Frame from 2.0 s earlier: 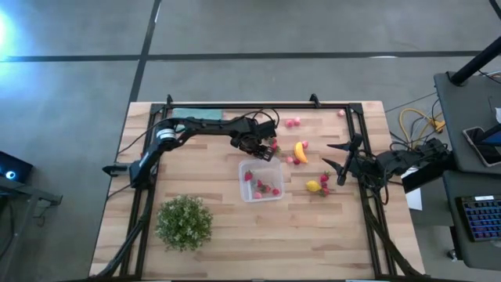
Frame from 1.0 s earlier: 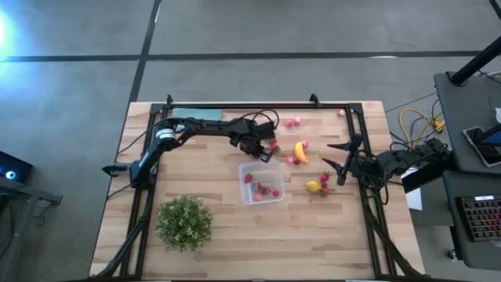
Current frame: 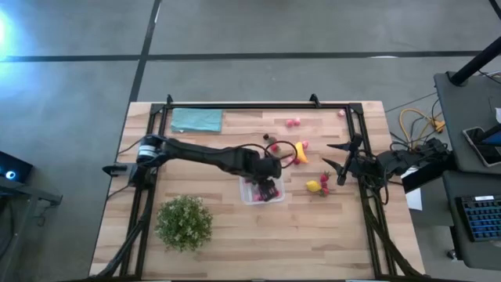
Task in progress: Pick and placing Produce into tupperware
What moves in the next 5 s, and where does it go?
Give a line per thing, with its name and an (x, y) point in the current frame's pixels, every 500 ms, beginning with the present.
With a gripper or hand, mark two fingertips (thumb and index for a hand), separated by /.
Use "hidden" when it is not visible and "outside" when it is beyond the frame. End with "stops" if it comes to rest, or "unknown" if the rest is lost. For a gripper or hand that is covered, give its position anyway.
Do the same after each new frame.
robot's left gripper: (267, 173)/(272, 182) (267, 165)/(272, 176) (255, 159)/(259, 170) (252, 147)/(254, 159) (251, 142)/(254, 154) (253, 142)/(258, 152) (254, 151)/(261, 159) (255, 158)/(262, 166) (263, 158)/(269, 167) (269, 138)/(273, 149) (236, 130)/(239, 142)
robot's right gripper: (322, 157)/(326, 145) (322, 157)/(326, 145) (328, 143)/(336, 132) (330, 140)/(338, 129) (330, 142)/(338, 130) (344, 150)/(341, 138) (340, 143)/(335, 138) (350, 123)/(346, 119) (331, 125)/(341, 122) (333, 100)/(346, 100) (329, 104)/(340, 105)

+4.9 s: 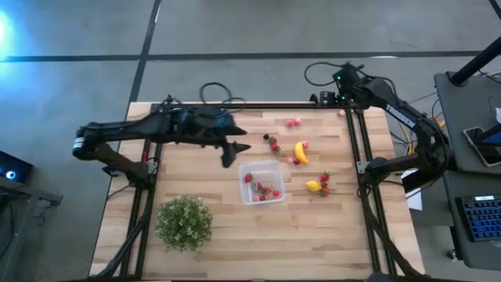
human hand: outside outside outside outside (341, 272)/(350, 270) (342, 269)/(351, 268) (341, 267)/(352, 266) (341, 264)/(352, 262) (340, 259)/(352, 259) (339, 255)/(351, 255) (337, 254)/(349, 254)
robot's left gripper: (243, 130)/(246, 142) (211, 134)/(214, 144) (202, 139)/(204, 149) (197, 142)/(198, 151) (194, 144)/(194, 152) (197, 149)/(199, 159) (200, 151)/(203, 160) stops
robot's right gripper: (330, 104)/(341, 104) (331, 104)/(343, 106) (333, 110)/(344, 113) (337, 106)/(347, 111) (341, 110)/(350, 115) (342, 110)/(350, 115) (341, 110)/(348, 116) (338, 112)/(344, 119) (343, 107)/(348, 115) stops

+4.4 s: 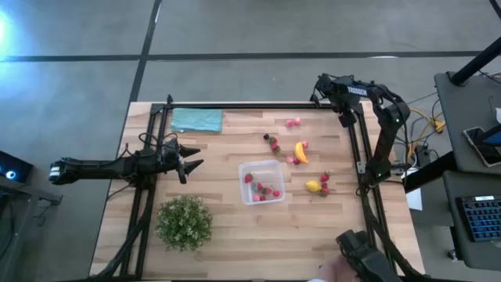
human hand: (340, 255)/(352, 255) (337, 254)/(349, 254) (335, 253)/(347, 253) (332, 251)/(345, 251) (332, 251)/(345, 251) (330, 251)/(343, 250) outside outside outside outside outside
robot's right gripper: (342, 110)/(347, 118) (342, 111)/(346, 119) (345, 111)/(347, 116) (342, 112)/(344, 117) (342, 112)/(344, 117) (341, 113)/(343, 116) (333, 111)/(335, 114) (329, 113)/(331, 116) (299, 127)/(303, 126) (280, 150)/(283, 149) (267, 172)/(270, 170)

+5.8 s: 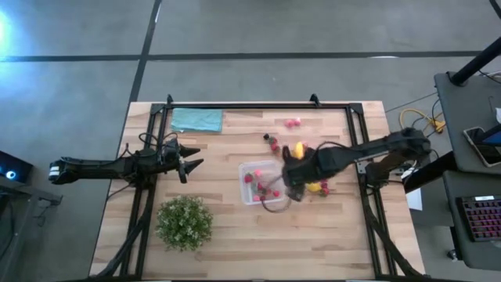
yellow lemon: (313, 186) hidden hidden hidden hidden hidden hidden hidden hidden hidden (272, 173)
robot's right gripper: (293, 180)/(298, 169) (313, 188)/(319, 177) (315, 191)/(321, 177) (309, 191)/(316, 177) (310, 192)/(317, 180) (312, 192)/(316, 184) (295, 189)/(300, 181) (267, 181)/(273, 173) (265, 184)/(272, 174) (297, 177)/(307, 164) (314, 178)/(326, 167)

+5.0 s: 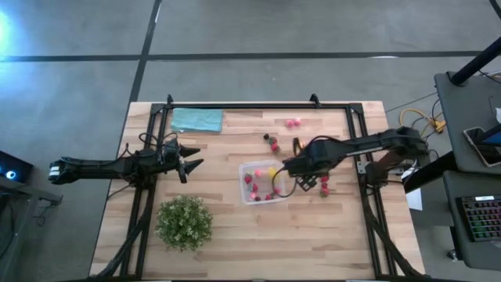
red strawberry: (325, 177) hidden hidden hidden hidden hidden hidden (322, 166) (322, 166) (322, 166) hidden
robot's right gripper: (314, 178)/(326, 167) (316, 181)/(331, 177) (319, 179)/(333, 179) (319, 180)/(330, 180) (321, 177)/(327, 177) (320, 175)/(327, 175) (318, 166)/(331, 166) (316, 164)/(327, 164) (317, 165)/(326, 164) (318, 165)/(325, 164) (306, 164)/(312, 163)

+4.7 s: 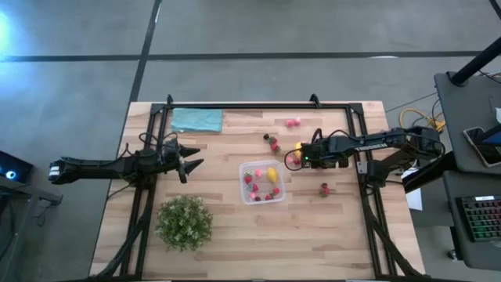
robot's right gripper: (316, 164)/(322, 163) (297, 161)/(303, 161) (265, 171)/(270, 169) (262, 175)/(270, 168) (294, 188)/(300, 174) (317, 186)/(329, 187) (324, 188)/(334, 190) (322, 191)/(332, 193) (323, 191)/(331, 193) (302, 190)/(308, 191) (270, 176)/(276, 175)

